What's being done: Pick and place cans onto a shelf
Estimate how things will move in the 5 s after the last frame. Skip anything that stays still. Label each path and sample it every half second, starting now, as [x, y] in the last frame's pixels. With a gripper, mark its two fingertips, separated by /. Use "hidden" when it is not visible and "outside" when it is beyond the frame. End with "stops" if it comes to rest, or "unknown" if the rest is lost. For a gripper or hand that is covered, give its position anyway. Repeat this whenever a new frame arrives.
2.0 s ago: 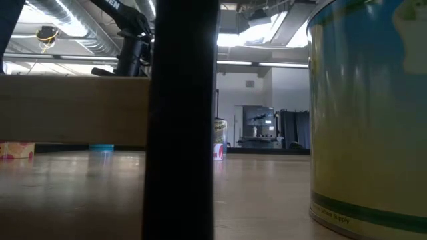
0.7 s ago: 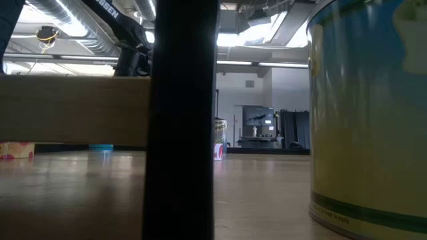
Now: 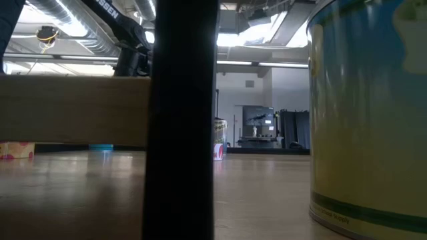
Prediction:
tomato can: [103, 135] [103, 135] [100, 135] [98, 135] hidden hidden hidden [131, 68] [109, 47] hidden hidden
left gripper: [102, 125]/[113, 126] [103, 126]/[111, 127] [101, 127]/[107, 127] [103, 124]/[108, 125] [114, 114]/[119, 115] [132, 100]/[136, 101] [145, 80]/[149, 81] [136, 51]/[140, 51] [111, 15]/[115, 15] outside outside

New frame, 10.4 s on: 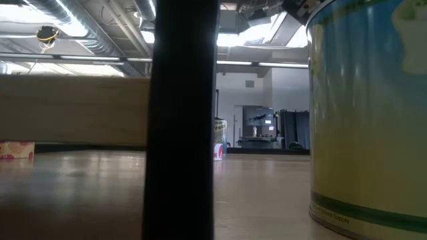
yellow and blue corn can: [387, 116] [387, 116] [387, 116] [387, 116] [389, 115] [379, 115] [354, 107] [321, 115] [293, 123] [257, 107] [225, 94]
right gripper: [334, 37]/[367, 32] [339, 53]/[370, 49] [343, 61]/[370, 57] [344, 64]/[364, 60] [348, 66]/[358, 63] [341, 68]/[349, 66] [323, 61]/[331, 59] [302, 69]/[309, 67] [279, 84]/[285, 83] [252, 77]/[258, 76] [225, 67]/[230, 67]

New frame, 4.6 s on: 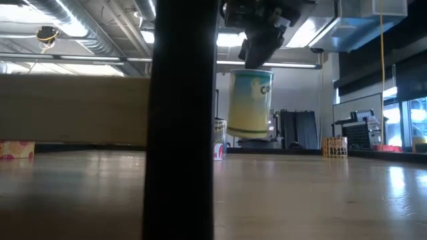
yellow and blue corn can: [250, 103] [218, 91] hidden [195, 131] stops
left gripper: outside outside outside outside outside outside outside outside outside [164, 73]/[184, 69] [172, 95]/[191, 91]
right gripper: [247, 75]/[252, 74] [220, 65]/[225, 65] [205, 85]/[209, 85] [207, 102]/[212, 103] [197, 82]/[208, 83] [188, 67]/[206, 68] outside outside outside outside outside

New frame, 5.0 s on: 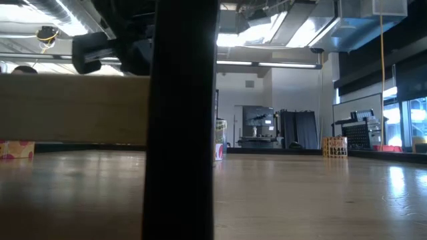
yellow and blue corn can: [193, 133] [195, 133] [200, 132] [203, 132] hidden hidden [118, 43] [23, 9] hidden hidden hidden
left gripper: [172, 95]/[191, 91] [177, 99]/[192, 95] [181, 105]/[190, 103] [180, 103]/[185, 101] [170, 87]/[175, 85] [164, 52]/[169, 50] [155, 28]/[160, 27] outside outside outside outside

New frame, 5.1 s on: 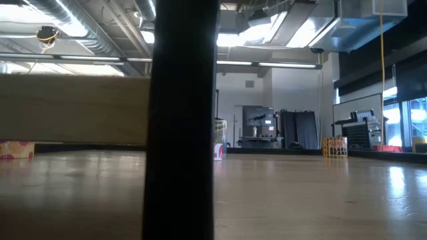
left gripper: outside outside outside outside outside [2, 10]/[7, 8] outside [95, 16]/[99, 13] [94, 19]/[98, 16] [93, 22]/[98, 19] [93, 24]/[97, 21]
right gripper: outside outside outside outside outside [239, 35]/[244, 37] [234, 58]/[237, 60] [230, 68]/[234, 69] [223, 66]/[227, 70] [222, 87]/[226, 91] [223, 104]/[226, 107]

